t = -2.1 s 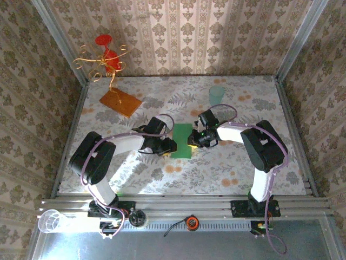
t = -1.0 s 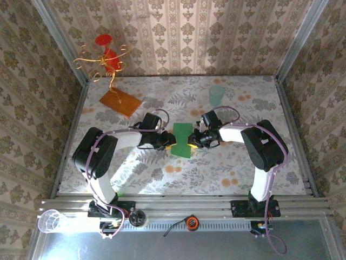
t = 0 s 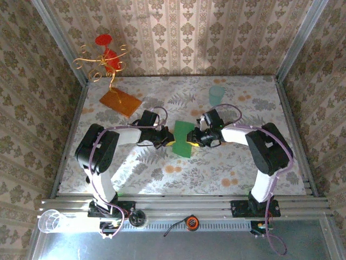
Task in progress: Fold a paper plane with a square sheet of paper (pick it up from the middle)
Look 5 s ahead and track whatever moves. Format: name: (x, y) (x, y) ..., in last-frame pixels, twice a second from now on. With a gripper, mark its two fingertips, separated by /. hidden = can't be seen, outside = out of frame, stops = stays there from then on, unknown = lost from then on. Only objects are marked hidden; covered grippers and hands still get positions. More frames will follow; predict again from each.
green sheet of paper: (183, 139) (180, 138) (180, 138) (180, 138) (180, 138) (180, 138) (179, 139) (177, 142) (177, 143) stops
robot's left gripper: (175, 141)/(175, 141) (173, 140)/(173, 140) (173, 140)/(173, 140) (173, 140)/(173, 140) (173, 140)/(173, 140) (173, 140)/(174, 140) (168, 137)/(170, 135) (173, 129)/(175, 128) (177, 139)/(178, 139) stops
robot's right gripper: (187, 140)/(191, 142) (188, 134)/(200, 133) (173, 154)/(184, 143) (173, 156)/(181, 144) (180, 151)/(185, 143) (178, 149)/(181, 145) (179, 150)/(179, 149) (180, 155)/(180, 155) (180, 156)/(181, 156) (183, 155)/(183, 155) (185, 152)/(185, 152)

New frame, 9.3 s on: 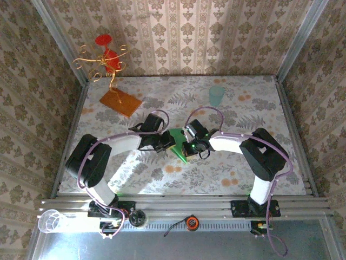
robot's right gripper: (185, 151)/(185, 150) (185, 150)/(185, 150) (185, 150)/(185, 150) (185, 150)/(185, 150) (184, 146)/(189, 145) (187, 149)/(188, 149) (180, 158)/(180, 157) stops

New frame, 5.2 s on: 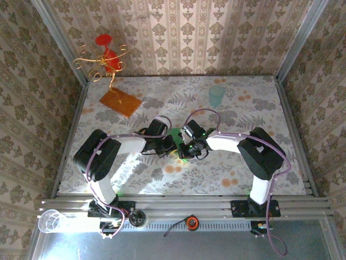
robot's left gripper: (176, 149)/(176, 149) (176, 149)/(176, 149) (176, 149)/(176, 149) (176, 149)/(177, 149) (176, 149)/(177, 149) (177, 146)/(177, 146) (180, 146)/(180, 146) (181, 151)/(181, 151) (179, 151)/(180, 151) (172, 145)/(172, 145) (164, 140)/(164, 140)
robot's right gripper: (181, 156)/(181, 156) (181, 157)/(182, 157) (183, 158)/(183, 158) (189, 164)/(189, 164) (184, 158)/(185, 158) stops

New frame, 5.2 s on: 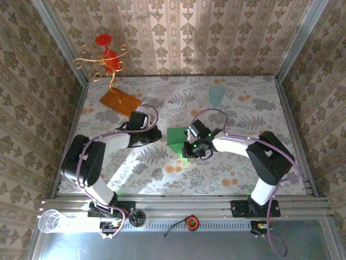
robot's left gripper: (161, 136)/(162, 136) (154, 139)/(161, 136) (153, 144)/(165, 138) (153, 145)/(165, 140) (162, 145)/(168, 142) (166, 143)/(170, 140) (167, 141)/(170, 139) (169, 141)/(171, 139) (171, 142)/(174, 139) stops
robot's right gripper: (184, 155)/(185, 155) (179, 148)/(182, 148) (182, 149)/(185, 150) (184, 151)/(187, 151) stops

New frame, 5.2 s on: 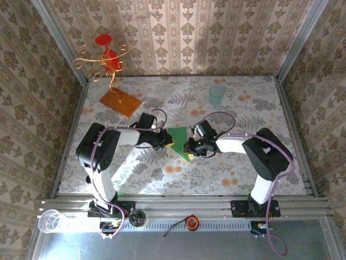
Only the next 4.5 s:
green sheet of paper: (178, 142) (176, 139) (175, 140) (175, 140) (175, 140) (174, 140) stops
robot's left gripper: (174, 143)/(174, 143) (172, 139)/(172, 138) (172, 140)/(172, 139) (172, 139)/(173, 139) (172, 139)/(173, 139) (172, 139)/(173, 139) (172, 138)/(172, 138) (168, 136)/(170, 134) (165, 137)/(169, 133) (167, 136)/(169, 134)
robot's right gripper: (185, 150)/(188, 151) (187, 144)/(193, 144) (179, 149)/(186, 145) (179, 152)/(185, 148) stops

